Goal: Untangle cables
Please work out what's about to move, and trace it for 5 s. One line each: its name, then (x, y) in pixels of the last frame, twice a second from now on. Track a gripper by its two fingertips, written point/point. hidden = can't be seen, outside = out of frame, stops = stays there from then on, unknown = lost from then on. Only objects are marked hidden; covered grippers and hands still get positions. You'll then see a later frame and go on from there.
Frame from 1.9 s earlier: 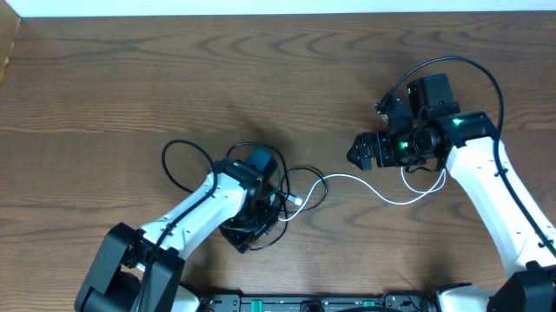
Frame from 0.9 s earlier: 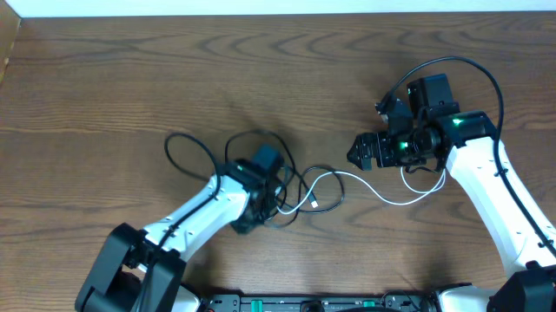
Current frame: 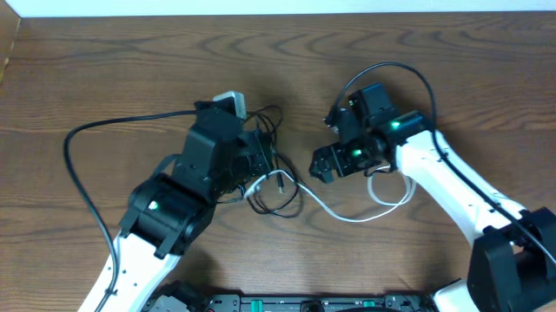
white cable: (347, 196) (341, 194) (334, 192) (335, 192) (347, 181) (372, 173) (373, 168) (366, 164) (359, 159) (355, 160) (352, 162)
long black cable: (269, 169) (271, 164) (273, 159) (272, 155) (254, 160) (259, 164) (266, 165) (274, 166) (281, 166) (283, 168) (284, 170)
short black cable: (275, 170) (275, 163) (275, 157) (275, 148) (266, 152) (270, 160) (278, 162) (288, 163) (297, 163) stops
robot's left gripper: (266, 136)/(268, 136) (271, 122)/(272, 121) (278, 112)/(280, 111) (244, 113)/(245, 112) (168, 139)/(169, 137) (160, 144)/(161, 143) (139, 151)/(140, 150) (146, 142)/(147, 141) (212, 136)/(213, 136) (230, 150)/(231, 149) (247, 158)/(248, 157)
robot's right gripper: (312, 171)/(345, 161) (287, 183)/(318, 167) (290, 170)/(311, 159) (318, 168)/(318, 168) (385, 164)/(385, 164) (428, 167)/(428, 167) (497, 187)/(497, 187) (497, 170)/(497, 170) (388, 141)/(420, 152) (353, 149)/(386, 159) (331, 154)/(364, 155)

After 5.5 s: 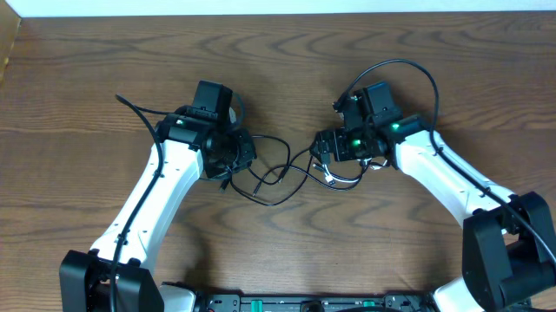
white cable: (349, 164) (347, 164) (344, 161) (344, 162) (356, 149) (397, 138) (435, 170) (432, 187) (423, 166) (421, 160) (418, 155)
long black cable: (285, 172) (285, 172) (283, 171) (281, 170) (282, 171) (273, 175) (255, 187) (255, 195) (267, 193) stops
robot's left gripper: (248, 161)/(249, 160) (248, 162)/(249, 161) (248, 163)/(249, 163) (247, 164)/(249, 163) (242, 167)/(243, 166) (209, 174)/(211, 173) (137, 188)/(137, 187) (159, 179)/(159, 178) (198, 171)/(200, 170) stops
robot's right gripper: (311, 149)/(344, 146) (304, 145)/(338, 145) (307, 145)/(327, 146) (315, 157)/(315, 157) (343, 150)/(343, 150) (479, 84)/(479, 84) outside outside (453, 112)/(490, 130) (370, 155)/(404, 162) (346, 158)/(369, 168)

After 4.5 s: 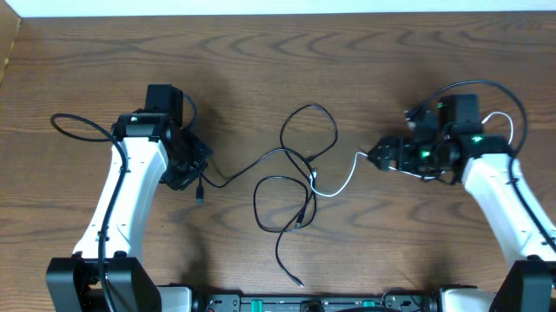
white cable: (421, 159) (418, 155) (411, 152) (408, 139) (439, 126) (512, 178) (518, 180) stops
long black cable: (269, 192) (269, 192) (269, 192) (271, 191) (275, 189) (275, 189) (275, 189) (285, 189) (291, 182) (292, 174) (292, 171)
robot's left gripper: (199, 171)/(200, 170) (199, 171)/(200, 170) (199, 172)/(200, 171) (199, 172)/(200, 171) (199, 172)/(200, 171) (199, 172)/(200, 171) (199, 172)/(200, 171) (251, 153)/(252, 153) (267, 120)/(268, 120) (264, 84)/(265, 84) (271, 80)/(272, 79)
robot's right gripper: (367, 156)/(400, 162) (346, 159)/(368, 169) (347, 160)/(352, 162) (343, 156)/(343, 156) (461, 86)/(461, 86) outside outside (446, 120)/(466, 135) (340, 157)/(365, 155) (303, 174)/(321, 167) (294, 167)/(294, 167)

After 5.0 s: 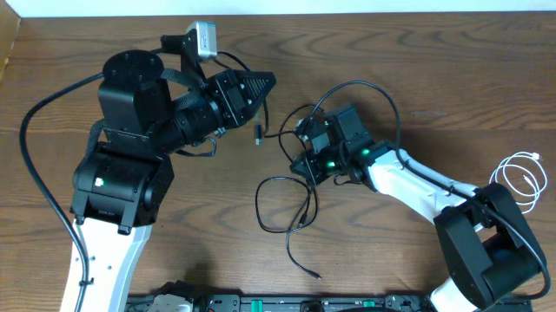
long black cable: (292, 172) (306, 120) (371, 97) (432, 127) (439, 154) (439, 154) (434, 150) (430, 146) (440, 144) (470, 146) (500, 148)
short black cable: (297, 170) (303, 168) (308, 169) stops
robot's left gripper: (271, 78)/(272, 78) (248, 114)/(249, 113) (309, 89)/(311, 88) (378, 128)/(409, 130) (271, 139)/(304, 134) (199, 148)/(229, 131) (198, 148)/(228, 131) (198, 150)/(228, 132) (200, 150)/(230, 133) (206, 151)/(237, 135) (206, 151)/(237, 135)
robot's right gripper: (293, 167)/(293, 167) (326, 113)/(326, 113) (407, 68)/(407, 68) (512, 104)/(526, 115) (477, 116)/(505, 135) (409, 144)/(433, 160) (384, 156)/(396, 173) (374, 154)/(374, 154) (393, 154)/(393, 154) (512, 101)/(512, 101) outside

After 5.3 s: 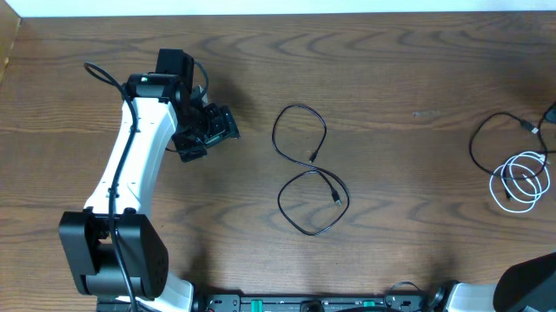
short black cable: (309, 171) (309, 171) (309, 171) (309, 171) (326, 147) (374, 137) (434, 148) (495, 160) (508, 162) stops
robot's left gripper: (206, 151)/(237, 135) (206, 151)/(237, 135) (210, 155)/(242, 142) (209, 155)/(242, 143) (209, 155)/(242, 143) (209, 155)/(242, 143) (209, 155)/(242, 143) (209, 155)/(242, 143) (213, 151)/(246, 138) (221, 145)/(261, 142) (186, 176)/(229, 172)
robot's right gripper: outside (505, 103)/(537, 124) (360, 162)/(387, 160) (326, 199)/(345, 194) (342, 176)/(342, 176) (506, 32)/(506, 32) outside outside (534, 87)/outside (408, 102)/(446, 108) (380, 155)/(420, 154)

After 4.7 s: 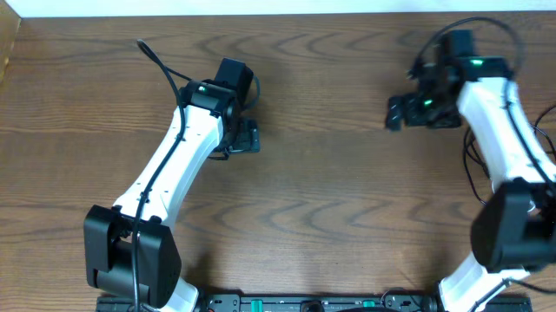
robot's left gripper: (204, 148)/(245, 145) (182, 183)/(226, 180) (162, 193)/(208, 180) (146, 200)/(194, 186) stops
robot's right gripper: (386, 127)/(426, 126) (382, 153)/(423, 152) (402, 162)/(450, 157) (408, 213)/(456, 208) (408, 215)/(456, 210) (415, 211)/(465, 207) (417, 173)/(467, 170) (418, 170)/(469, 168) (415, 173)/(464, 172) stops

